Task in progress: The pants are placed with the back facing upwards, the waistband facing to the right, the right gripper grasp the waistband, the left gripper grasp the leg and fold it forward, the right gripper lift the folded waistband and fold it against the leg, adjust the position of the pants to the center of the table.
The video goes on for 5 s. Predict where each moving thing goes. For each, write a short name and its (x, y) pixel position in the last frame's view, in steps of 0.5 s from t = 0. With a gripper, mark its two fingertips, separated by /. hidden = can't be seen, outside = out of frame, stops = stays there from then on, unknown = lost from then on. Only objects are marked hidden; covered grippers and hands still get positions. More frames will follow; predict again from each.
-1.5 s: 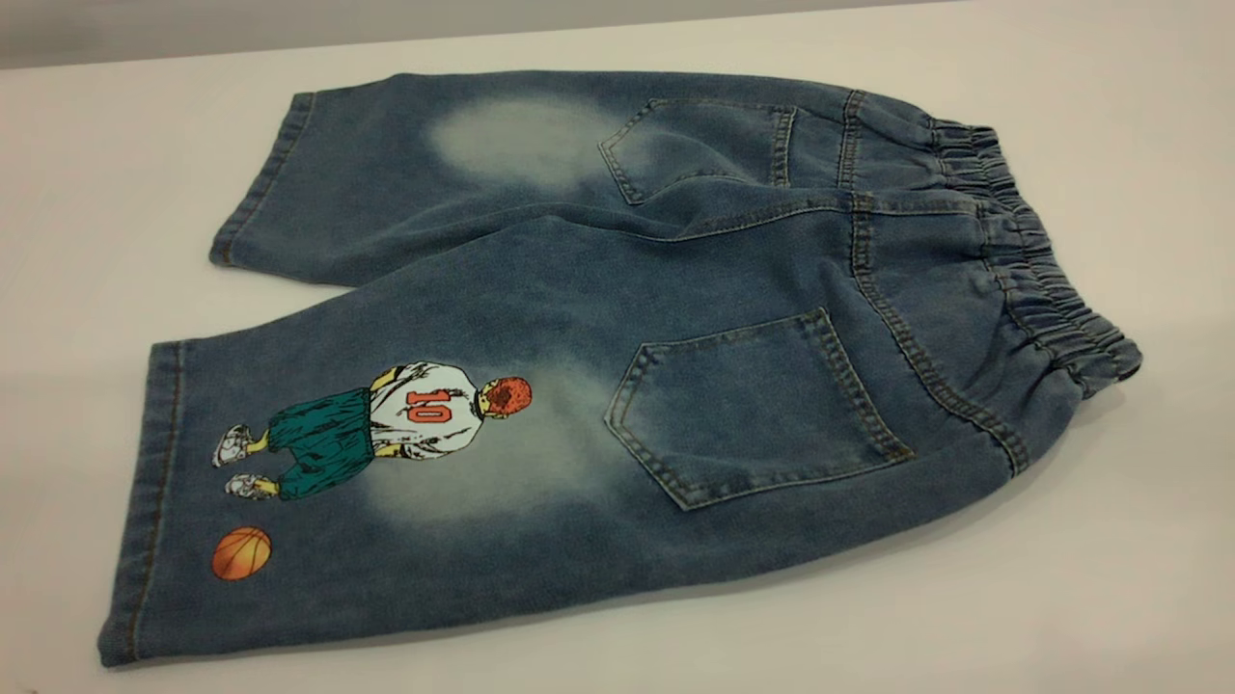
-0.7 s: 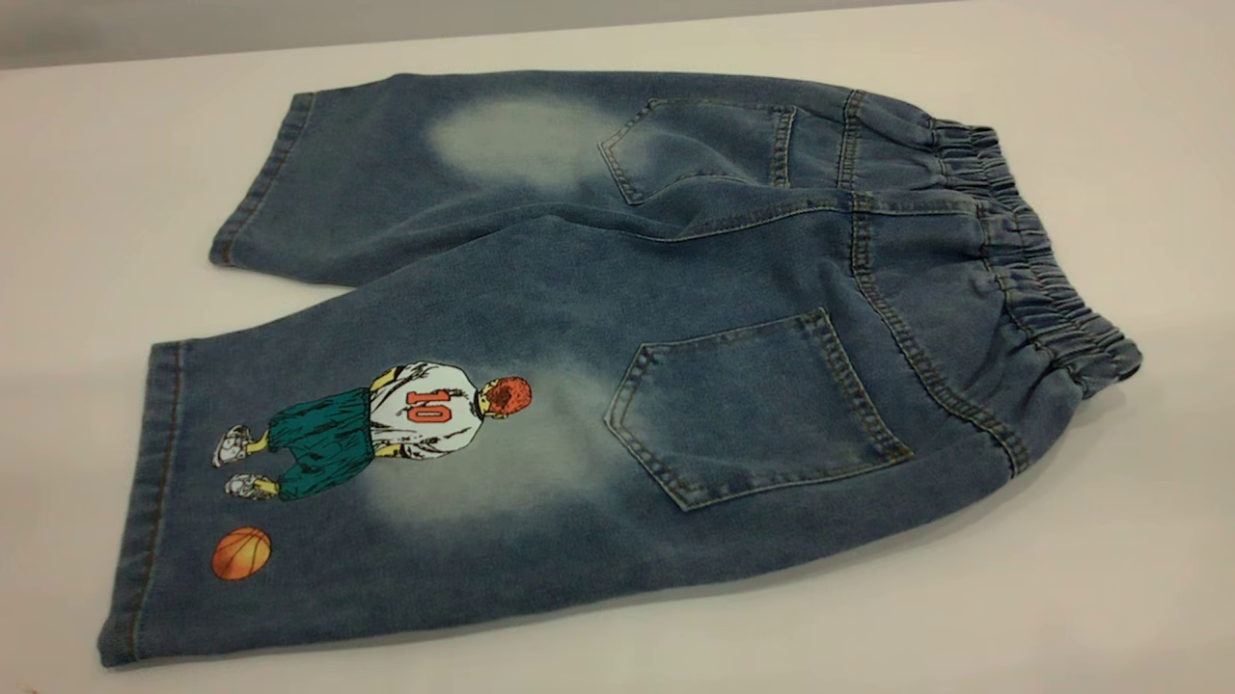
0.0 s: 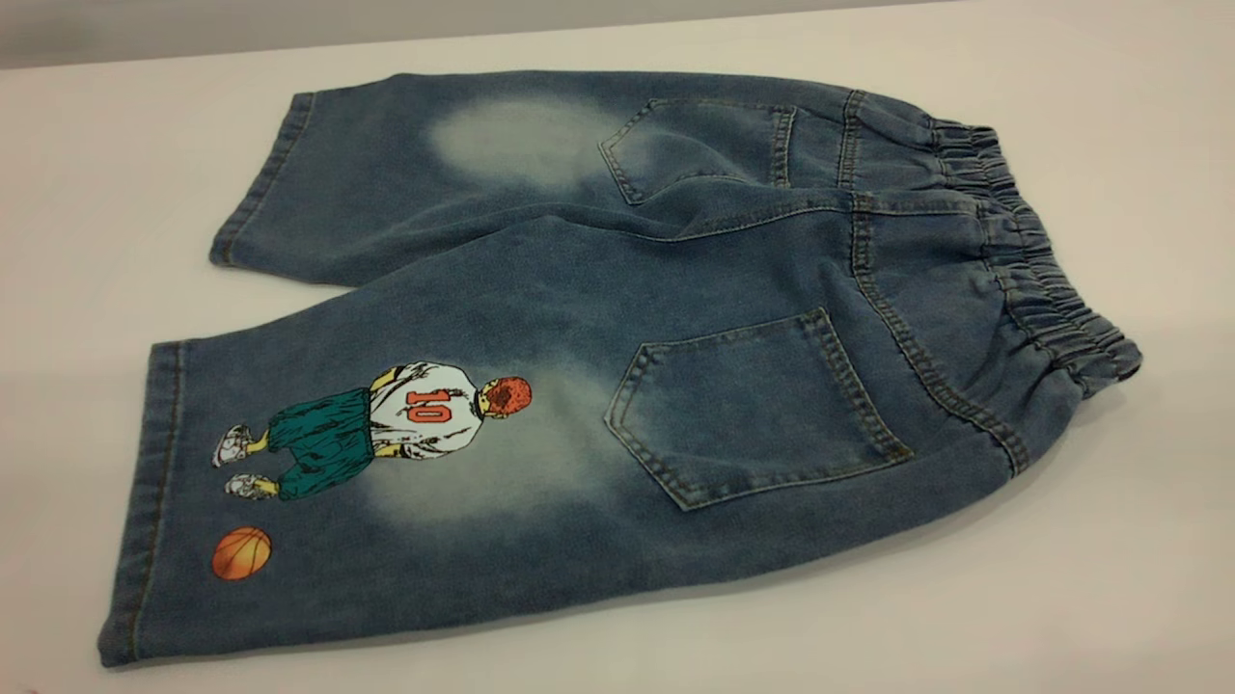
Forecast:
robot's right gripper: outside outside outside outside outside outside/(1108, 55) (1190, 38)/outside (1131, 231)/(1184, 299) (1133, 308)/(1192, 372) (1125, 304)/(1183, 367) (1089, 330)/(1137, 393)

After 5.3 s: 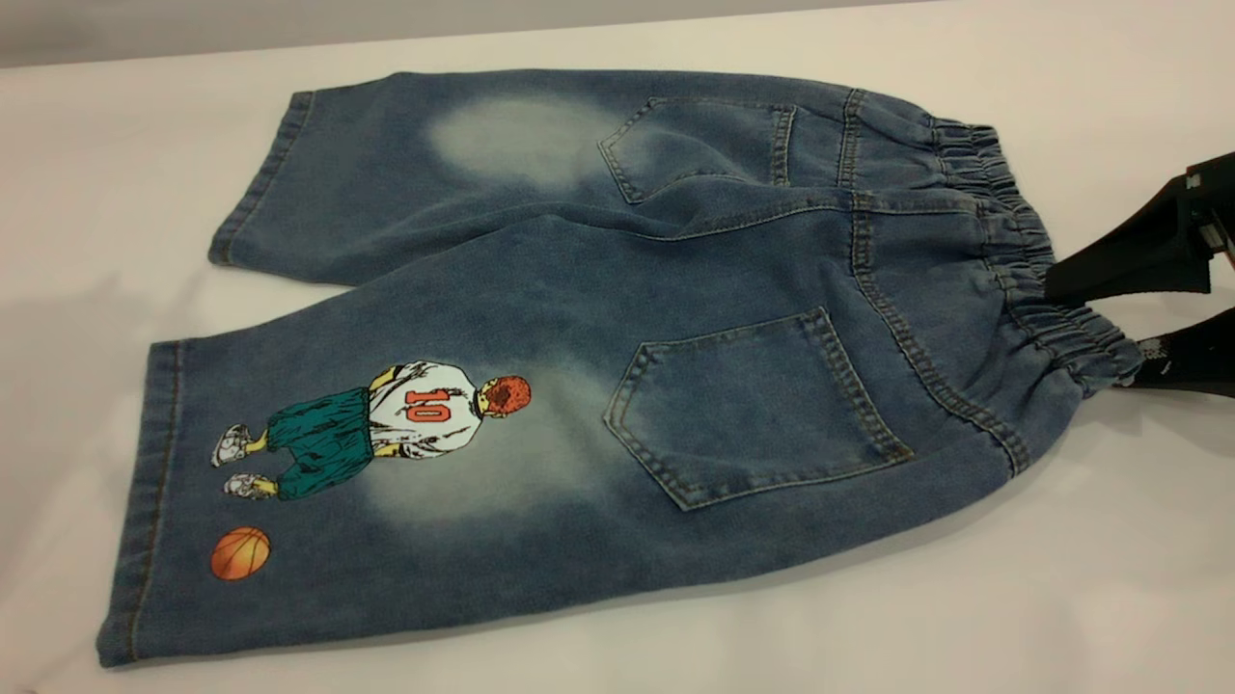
robot's left gripper: outside outside outside outside outside (33, 166)/(115, 150) (147, 375)/(225, 374) (108, 552)/(190, 556) (115, 639)/(198, 642) (153, 636)/(233, 640) (194, 630)/(270, 643)
robot's right gripper: (1078, 294)/(1120, 357) (1052, 290)/(1089, 350) (1053, 320)/(1066, 340) (1067, 331)/(1069, 333) (1071, 274)/(1073, 277) (1099, 196)/(1101, 198) stops

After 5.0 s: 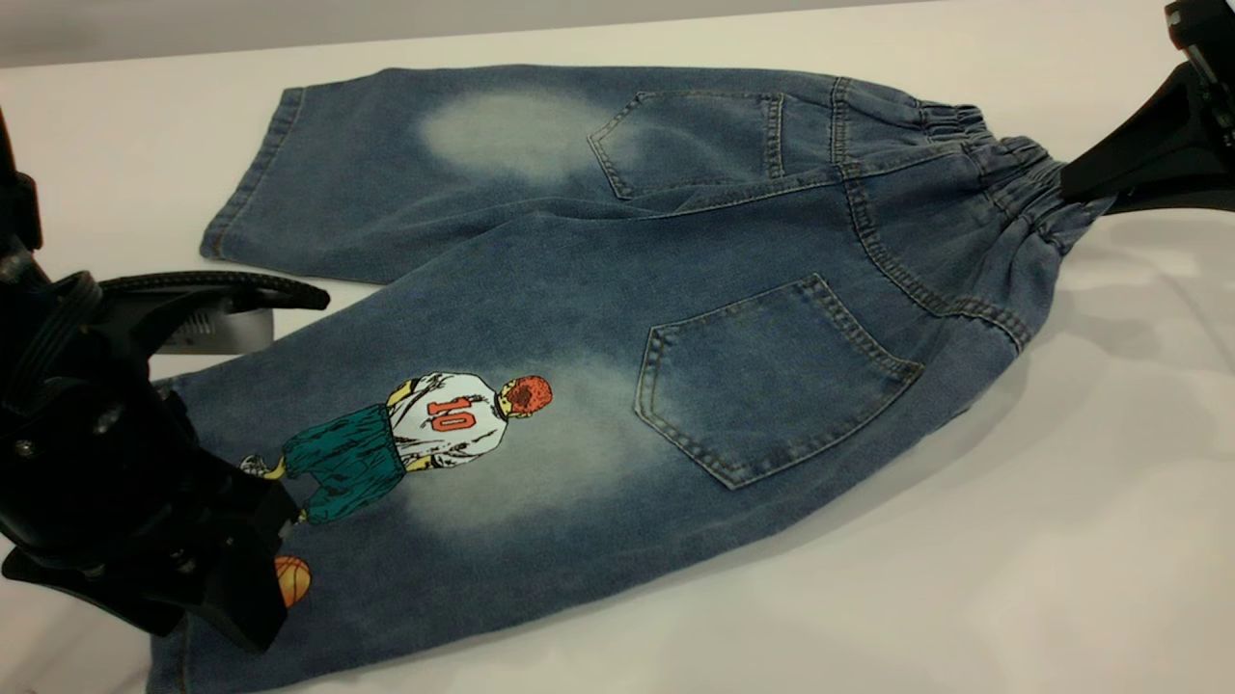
blue denim pants: (581, 347) (581, 347) (583, 348) (587, 349) (602, 335) (608, 323) (616, 251) (616, 186) (595, 140) (574, 96) (560, 81)
robot's left gripper: (194, 630)/(270, 643) (186, 671)/(264, 682) (190, 690)/outside (221, 691)/(227, 692) (277, 581)/(281, 582) (243, 505)/(247, 505) (257, 310)/(262, 311) (266, 83)/(271, 84) outside outside outside
robot's right gripper: (1095, 198)/(1097, 200) (1095, 198)/(1097, 201) (1095, 198)/(1097, 201) (1095, 198)/(1097, 201) (1095, 198)/(1097, 201) (1092, 188)/(1094, 190) (1095, 86)/(1097, 88) (1109, 21)/(1110, 24) outside outside outside

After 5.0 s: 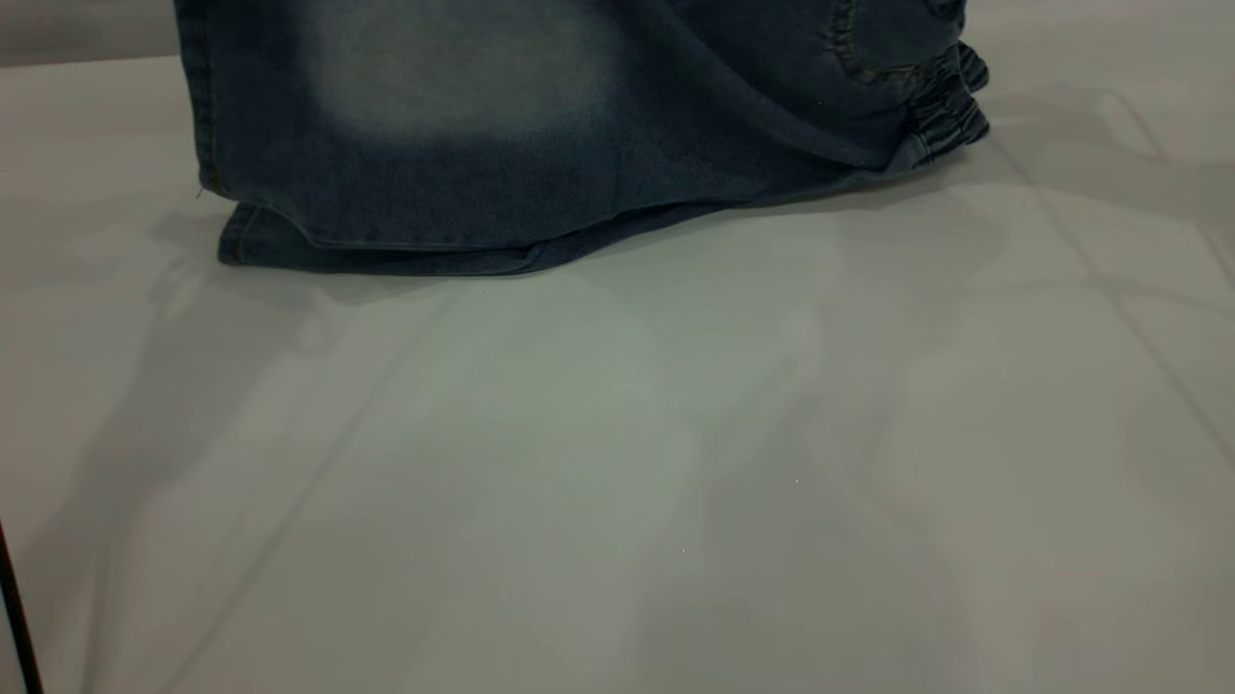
blue denim pants: (560, 81) (575, 87) (574, 94) (563, 111) (561, 132) (560, 143) stops
robot's left gripper: outside outside/(242, 0) outside outside outside outside stops
robot's right gripper: outside outside outside outside outside outside (1025, 26)/(1052, 83) (1012, 30)/(1043, 91) (988, 32)/(1024, 91) (962, 69)/(997, 126) (897, 59)/(927, 116)

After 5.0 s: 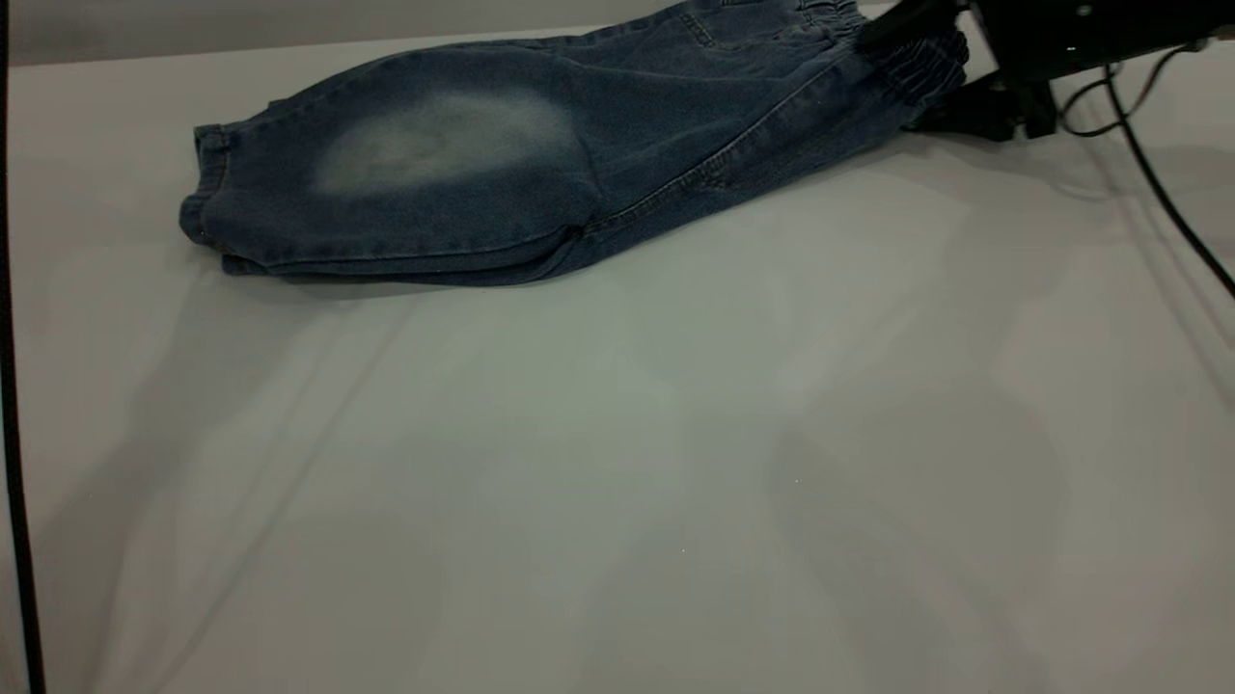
blue denim pants: (560, 143) (556, 143) (556, 143) (556, 139) (550, 131) (534, 126) (514, 124) (498, 127) stops
robot's left gripper: outside outside outside (507, 24)/(559, 42) (557, 103)/(604, 124) (557, 125)/(603, 147) (555, 140)/(601, 161) (516, 103)/(563, 128) outside outside/(423, 8) (282, 152)/(341, 165)
robot's right gripper: (897, 59)/(927, 116) (891, 79)/(909, 109) (898, 95)/(902, 101) (896, 91)/(901, 98) (906, 7)/(911, 13) outside outside outside stops

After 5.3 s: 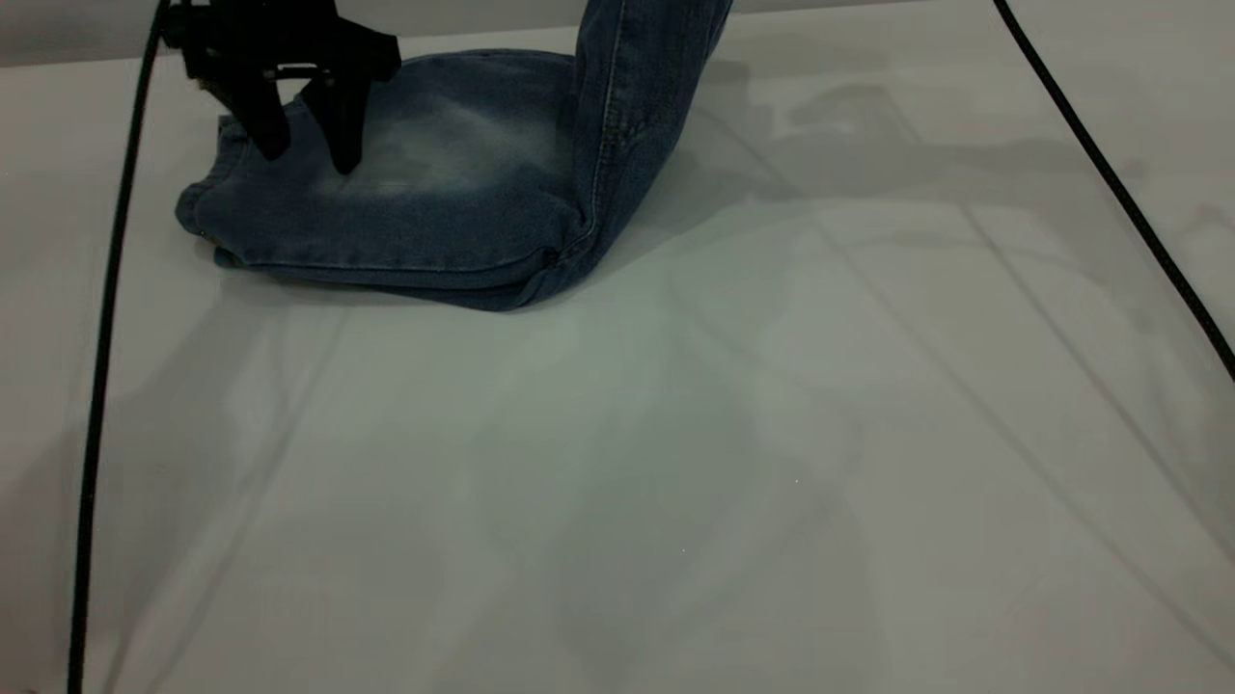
blue denim pants: (494, 127) (465, 130) (437, 133) (420, 140) (419, 150) (398, 169) (399, 188) (394, 196) (382, 199) (376, 208) (376, 208)
robot's left gripper: (287, 148)/(346, 160) (304, 165)/(361, 177) (310, 168)/(366, 180) (297, 159)/(354, 173) (229, 1)/(293, 19) outside outside outside stops
robot's right gripper: outside outside outside outside outside outside (377, 17)/(385, 24) (336, 25)/(356, 40) outside/(401, 50) outside outside

